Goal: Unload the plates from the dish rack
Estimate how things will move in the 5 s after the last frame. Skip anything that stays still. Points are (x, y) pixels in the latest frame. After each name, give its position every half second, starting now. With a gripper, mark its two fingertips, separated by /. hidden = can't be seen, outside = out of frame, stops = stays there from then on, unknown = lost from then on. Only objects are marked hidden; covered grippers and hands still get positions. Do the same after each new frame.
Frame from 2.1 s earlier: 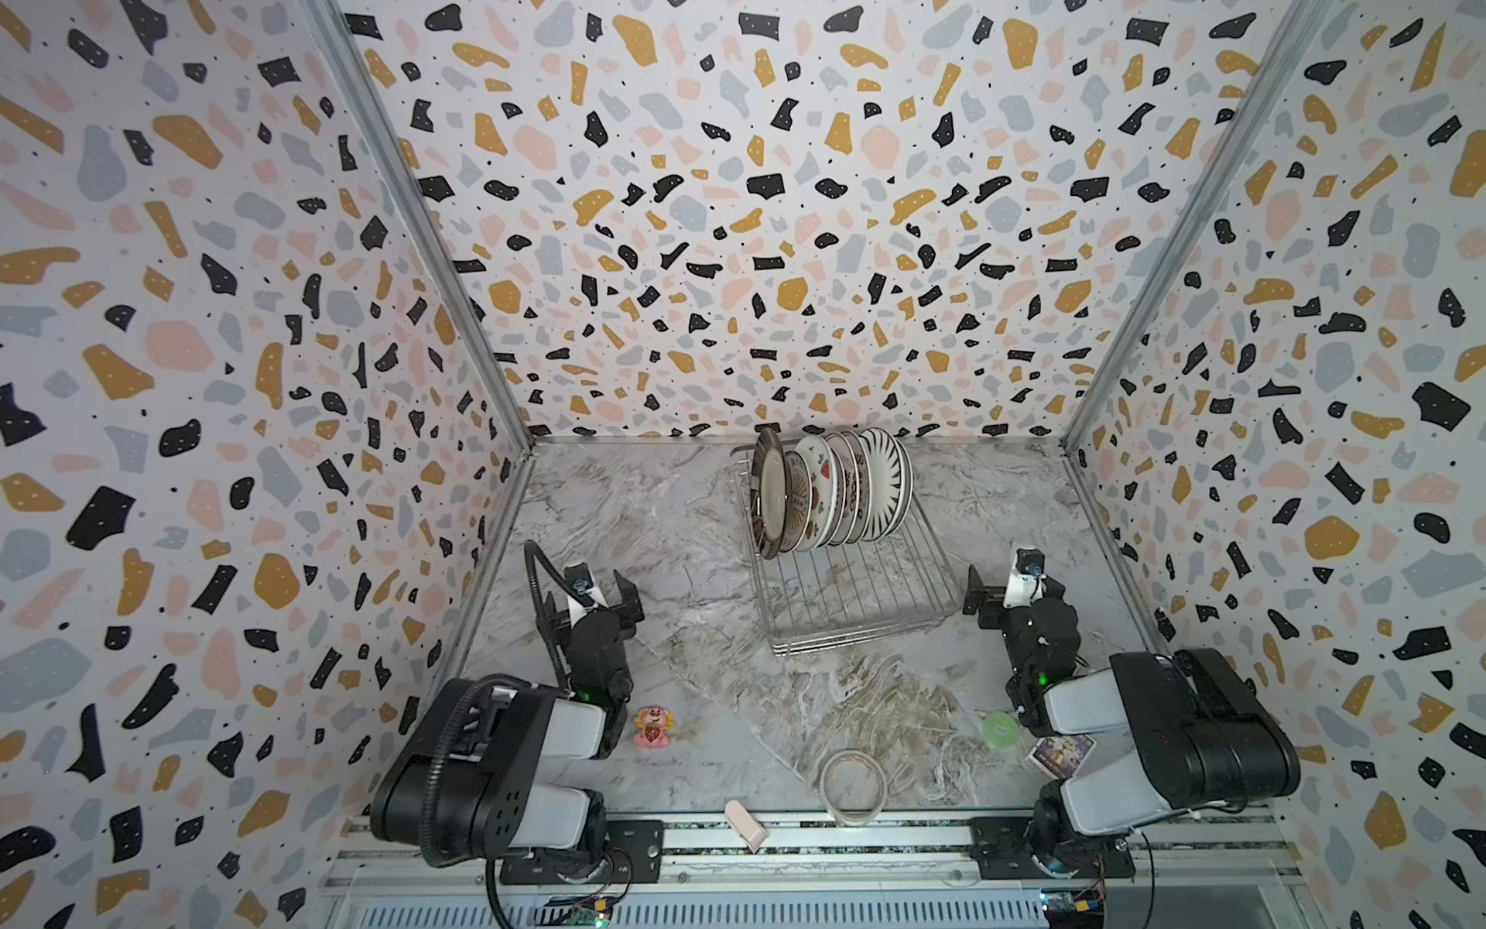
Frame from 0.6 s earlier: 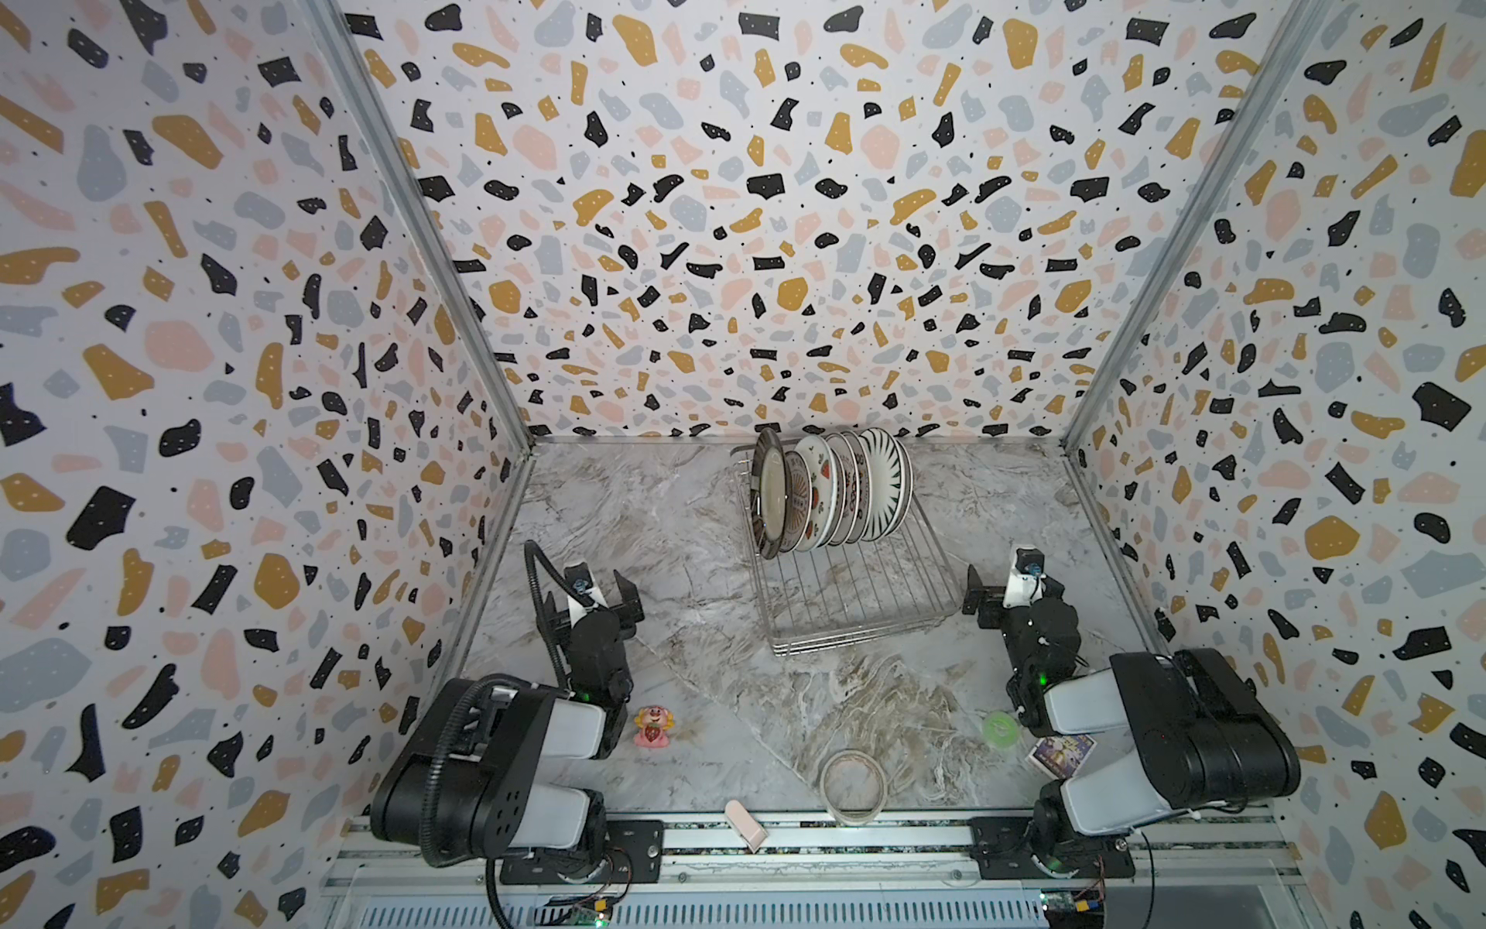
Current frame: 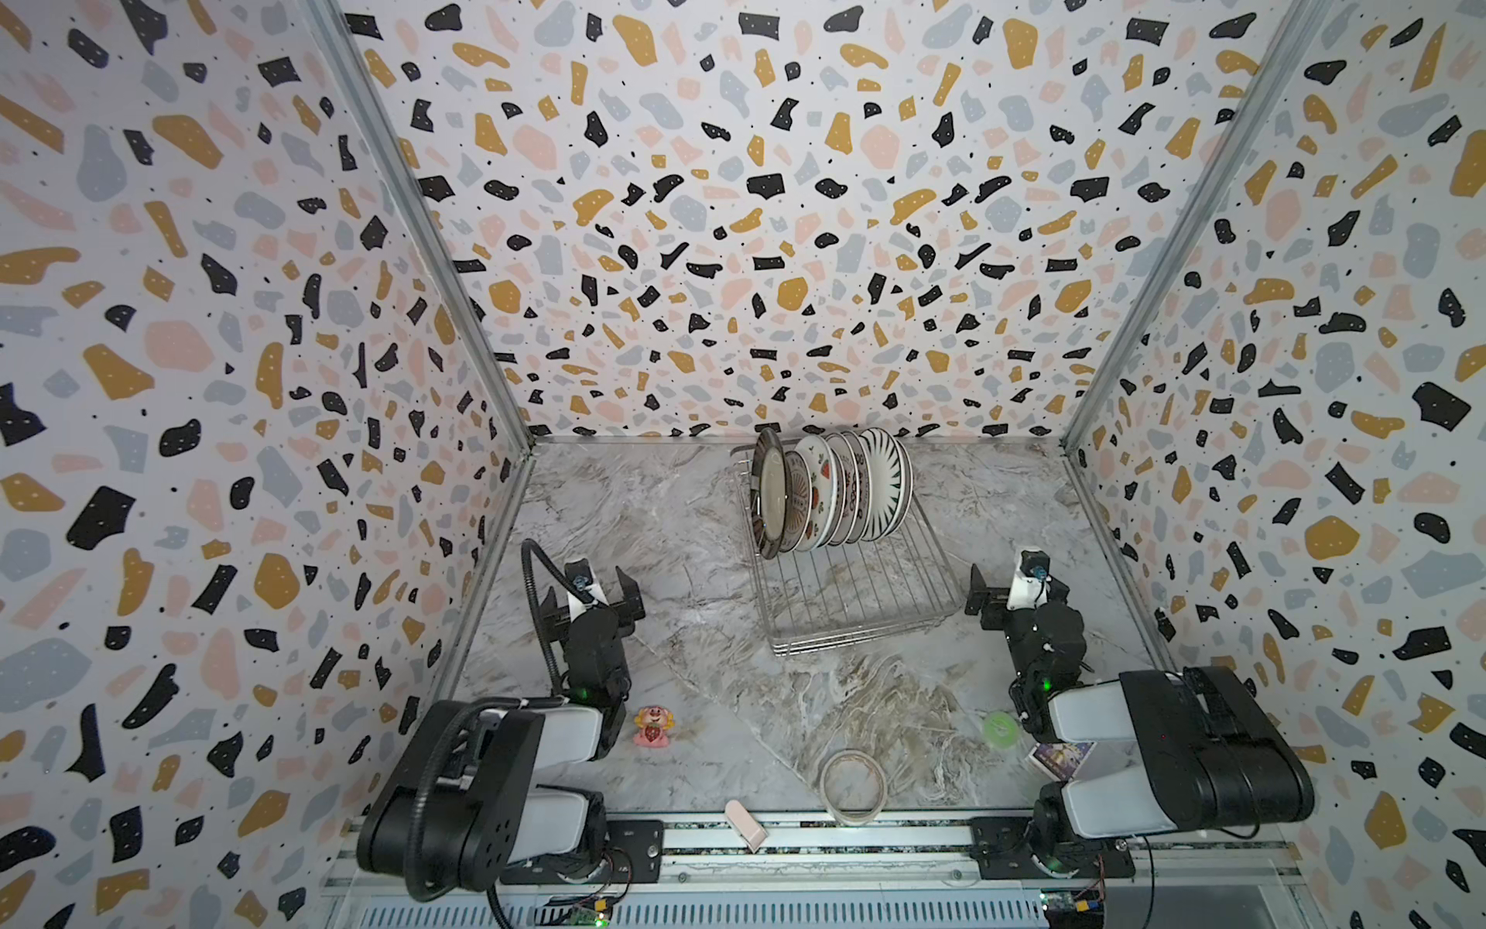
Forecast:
robot's left gripper: (555, 589)/(616, 571) (559, 553)/(622, 534) (566, 567)/(603, 546) (600, 547)/(632, 537) (661, 538)/(704, 534) (667, 545)/(712, 536) stops
robot's right gripper: (976, 568)/(1035, 570) (1007, 536)/(1068, 546) (994, 537)/(1036, 539) (965, 519)/(1004, 517) (814, 482)/(868, 473) (770, 478)/(798, 472) (773, 473)/(789, 470) (784, 468)/(791, 467) (780, 468)/(786, 466) (777, 460)/(783, 458) (796, 452)/(802, 450)

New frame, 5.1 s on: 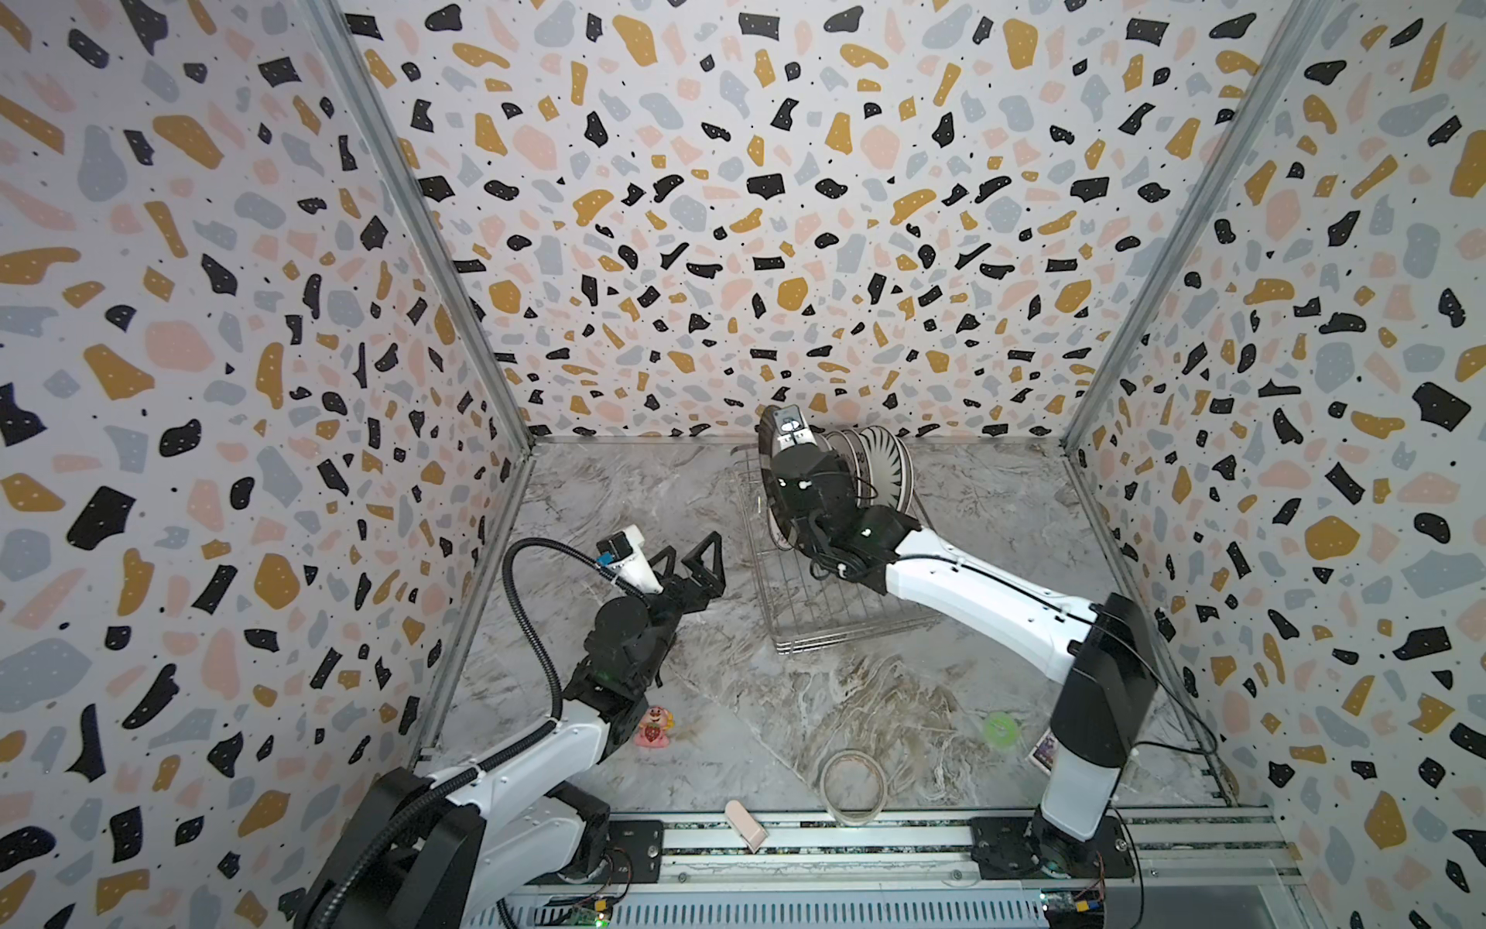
dark-rimmed cream plate: (773, 476) (812, 500) (831, 524) (817, 530) (813, 534) (811, 538) (786, 535) (739, 523) (662, 515) (623, 536) (614, 540)
robot's left gripper: (675, 547)/(718, 536) (697, 534)/(741, 534) (733, 550)/(763, 552) (754, 558)/(769, 560) (763, 558)/(766, 557) (759, 559)/(760, 558) (735, 559)/(736, 558) (699, 553)/(700, 551) (628, 552)/(629, 550) (600, 574)/(600, 571) (591, 578)/(592, 576)
robot's right gripper: (803, 452)/(810, 450) (874, 472)/(880, 471) (872, 504)/(875, 504) (861, 504)/(863, 504) (859, 508)/(862, 508) (854, 508)/(863, 507) (855, 502)/(875, 500) (826, 520)/(864, 501) (742, 559)/(782, 520) (677, 579)/(717, 534) (647, 599)/(681, 551)

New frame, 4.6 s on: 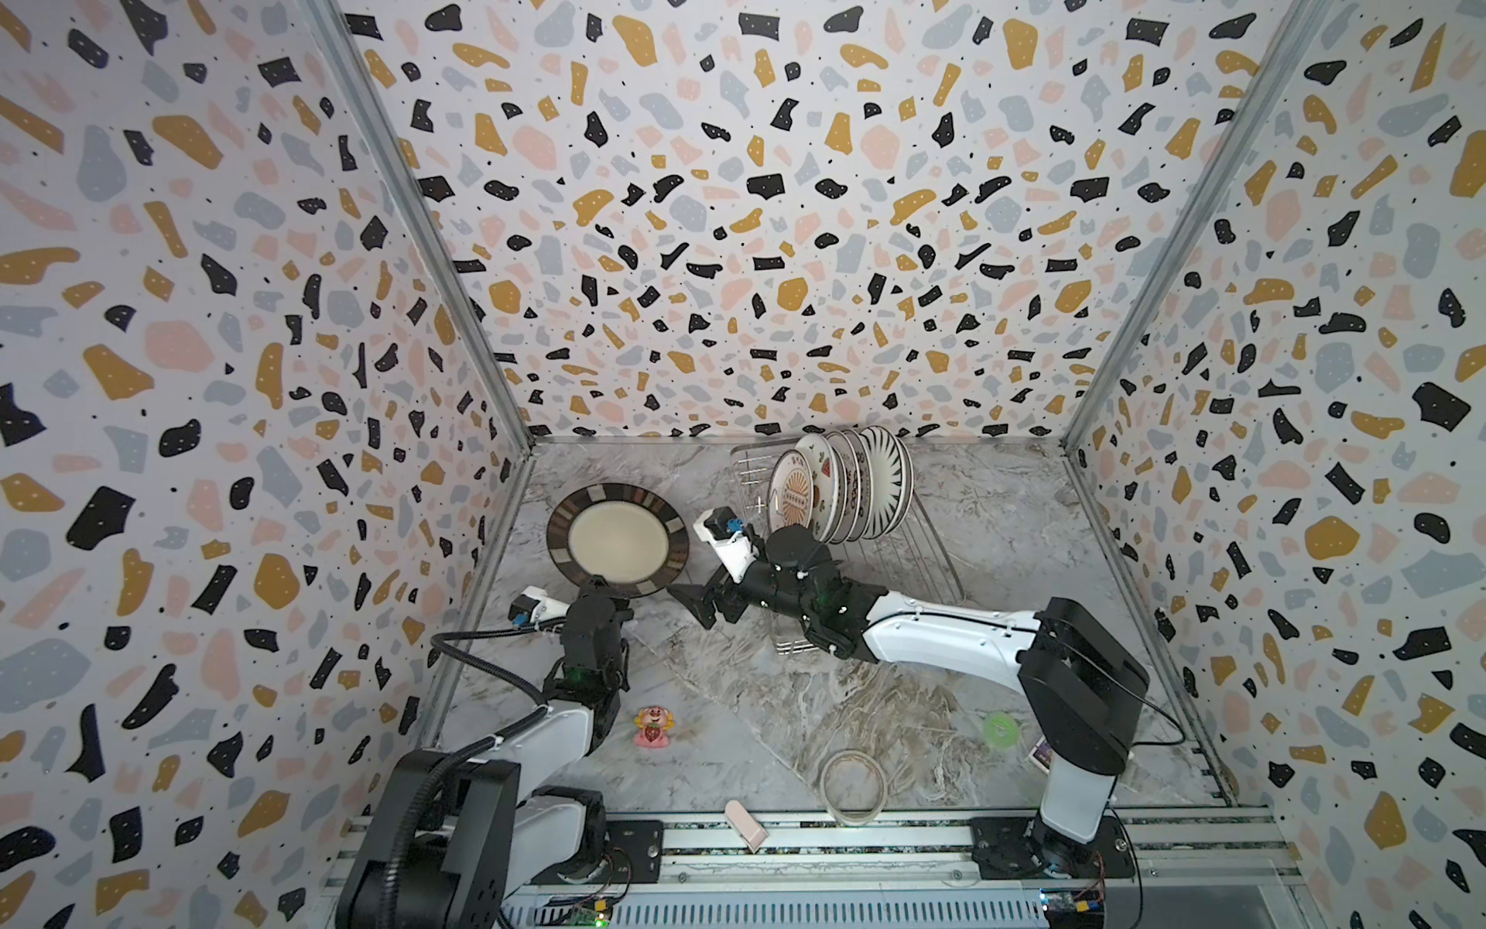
robot's left gripper: (598, 579)/(598, 577) (591, 575)/(591, 573) (597, 569)/(597, 567) (604, 553)/(605, 550) (597, 548)/(598, 541) (598, 557)/(600, 544) (597, 563)/(601, 536) (584, 578)/(591, 531) (573, 584)/(579, 537) (591, 561)/(610, 522) (697, 520)/(739, 519)
robot's right gripper: (669, 587)/(707, 540) (647, 602)/(681, 554) (641, 600)/(674, 553) (651, 575)/(687, 536) (653, 564)/(690, 528) (652, 566)/(688, 529) (647, 581)/(685, 542) (658, 567)/(701, 525) (720, 527)/(776, 499) (822, 501)/(879, 487) (829, 490)/(863, 484)

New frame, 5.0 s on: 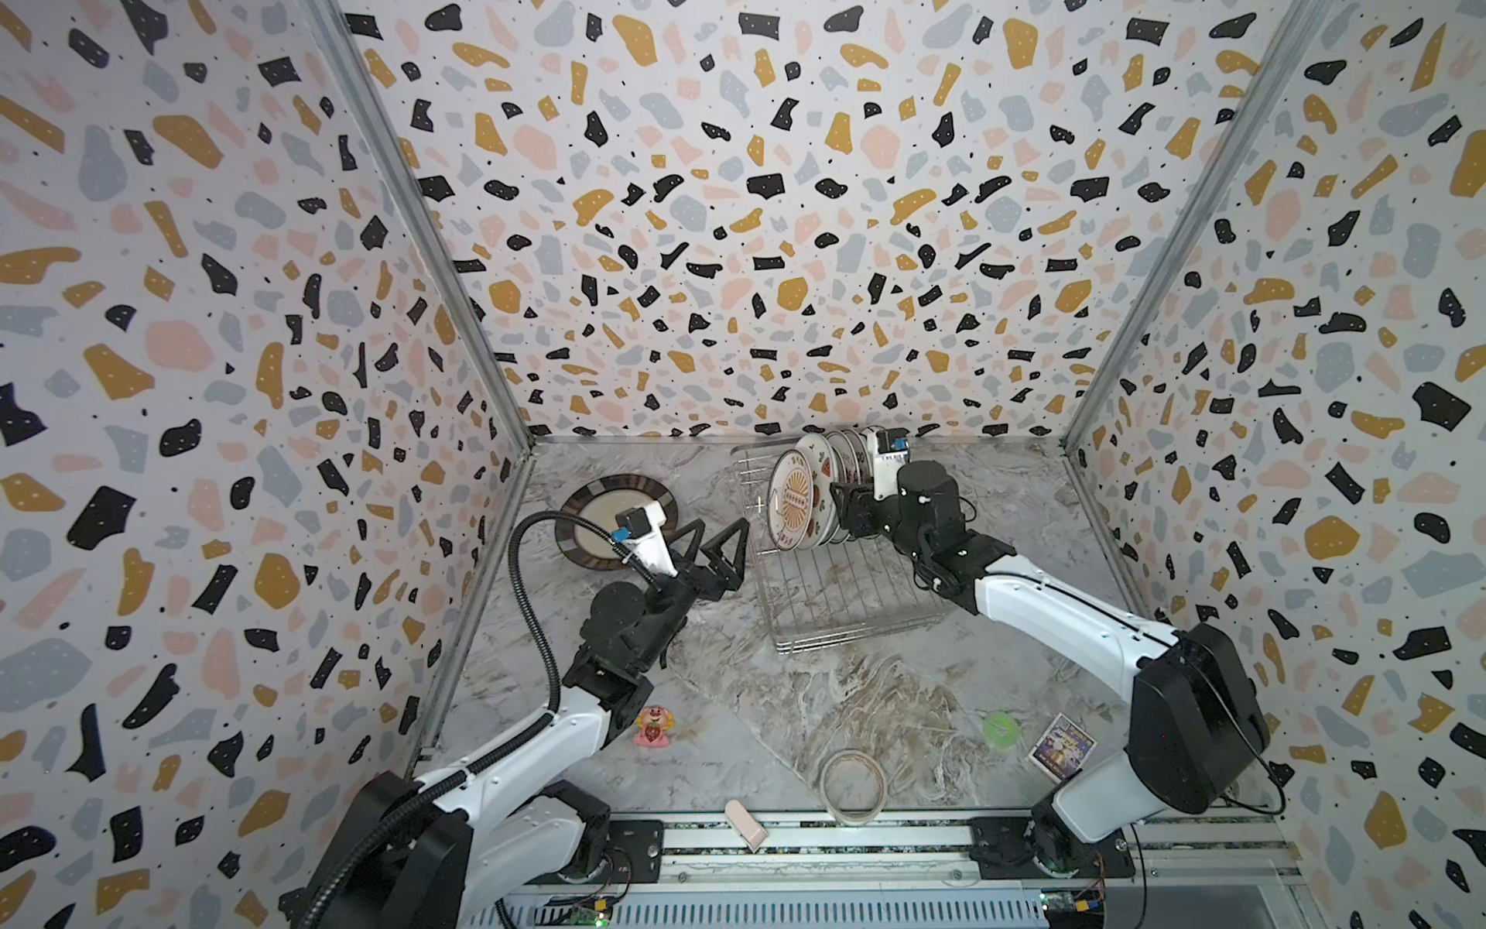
white watermelon-pattern plate: (817, 490) (817, 490) (817, 489) (814, 485) (812, 485) (813, 483) (833, 475) (862, 495) (870, 520) (854, 539) (838, 553)
robot's left gripper: (701, 521)/(743, 521) (730, 533)/(774, 541) (724, 519)/(771, 524) (728, 521)/(772, 527) (723, 525)/(767, 530) (722, 523)/(766, 529) (719, 522)/(761, 529) (734, 532)/(772, 547) (747, 556)/(782, 575) (757, 566)/(789, 578) (773, 570)/(791, 576)
robot's right gripper: (829, 489)/(862, 483) (824, 480)/(843, 478) (815, 480)/(830, 478) (822, 477)/(832, 476) (818, 474)/(827, 473) (821, 468)/(830, 466) (847, 460)/(857, 459) (884, 486)/(894, 485) (901, 513)/(909, 513) (887, 529)/(891, 530) (868, 540)/(871, 539)

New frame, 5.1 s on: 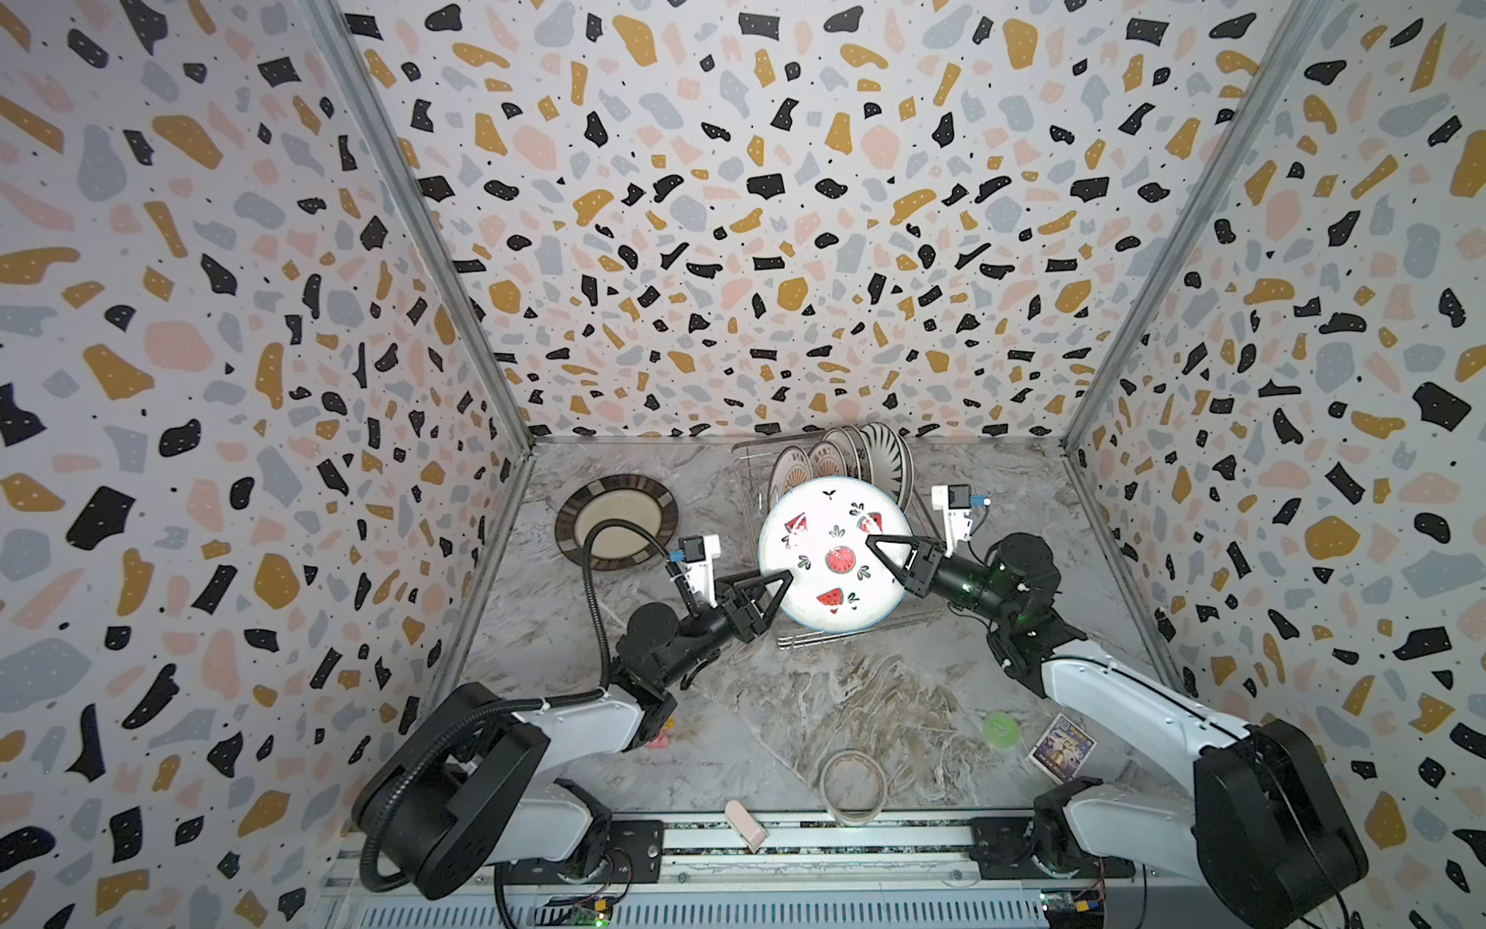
white watermelon-pattern plate: (836, 555) (829, 560) (824, 560) (822, 562) (815, 557) (793, 541) (740, 522) (687, 520) (641, 525) (620, 539) (618, 534)
robot's left gripper: (774, 571)/(791, 576) (781, 568)/(787, 570) (781, 567)/(784, 567) (779, 568)/(781, 568) (775, 566)/(777, 565) (756, 553)/(758, 551) (699, 540)/(700, 537) (656, 548)/(657, 544) (615, 559)/(616, 555) (601, 572)/(601, 567) (593, 556)/(594, 551)
robot's right gripper: (867, 540)/(869, 540) (860, 544)/(862, 543) (854, 545)/(856, 543) (848, 549)/(854, 546) (840, 552)/(856, 545) (850, 545)/(885, 531) (804, 569)/(857, 540) (727, 558)/(779, 524) (670, 547)/(720, 514) (642, 540)/(691, 508) (643, 537)/(689, 510)

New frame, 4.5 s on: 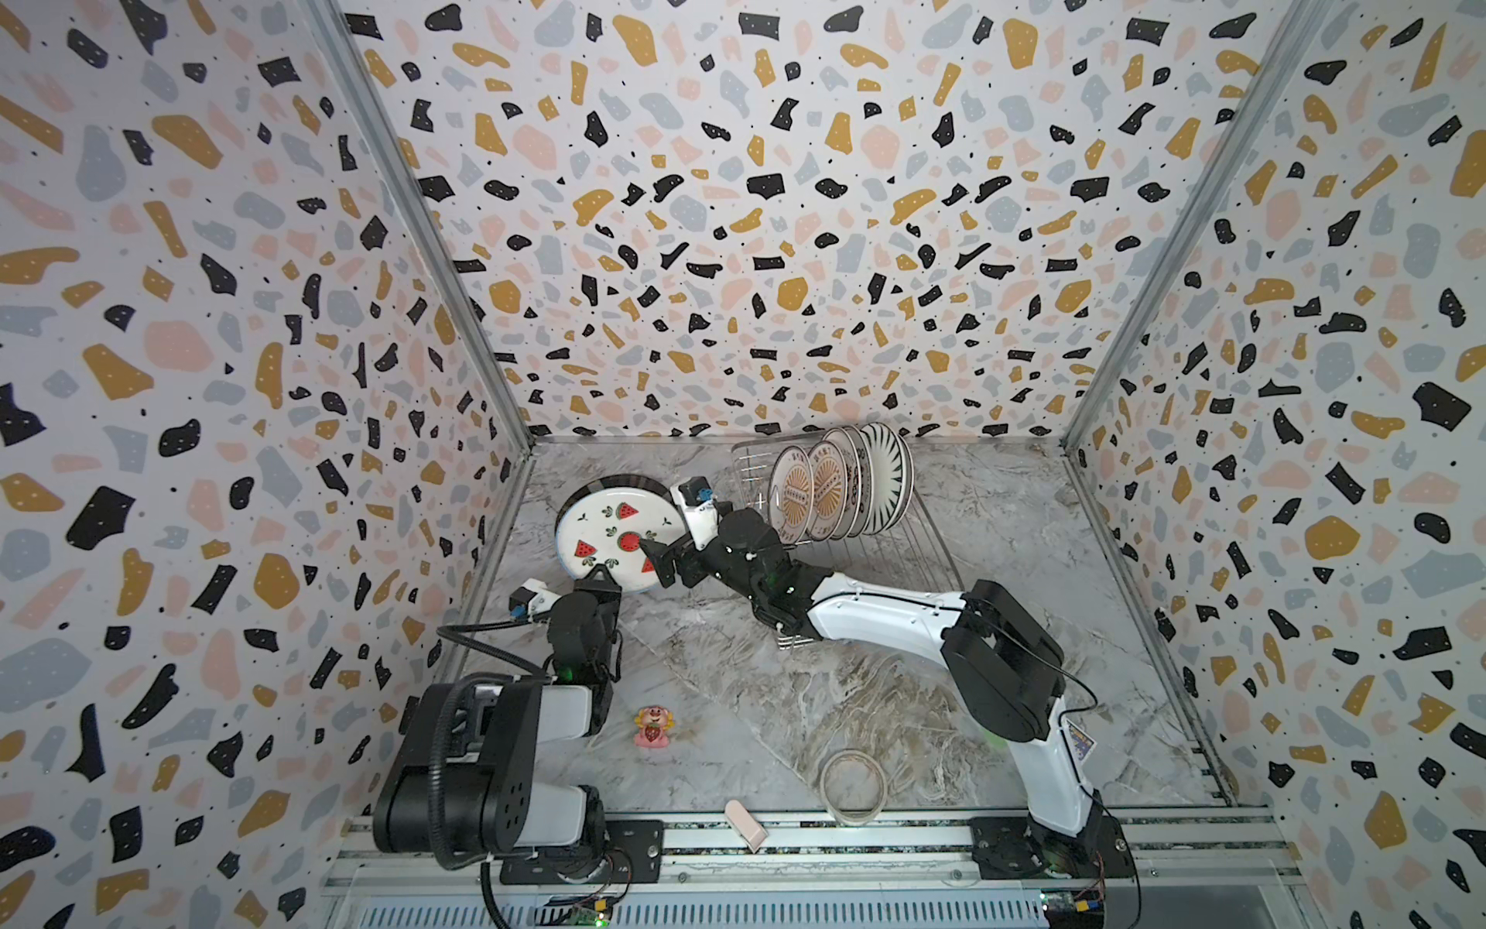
robot's left gripper: (601, 572)/(601, 567) (593, 556)/(594, 551) (598, 558)/(600, 553) (597, 546)/(598, 541) (599, 554)/(600, 543) (591, 555)/(594, 537) (583, 556)/(589, 528) (576, 559)/(584, 524) (576, 559)/(586, 523) (571, 563)/(583, 526) (564, 566)/(585, 517)

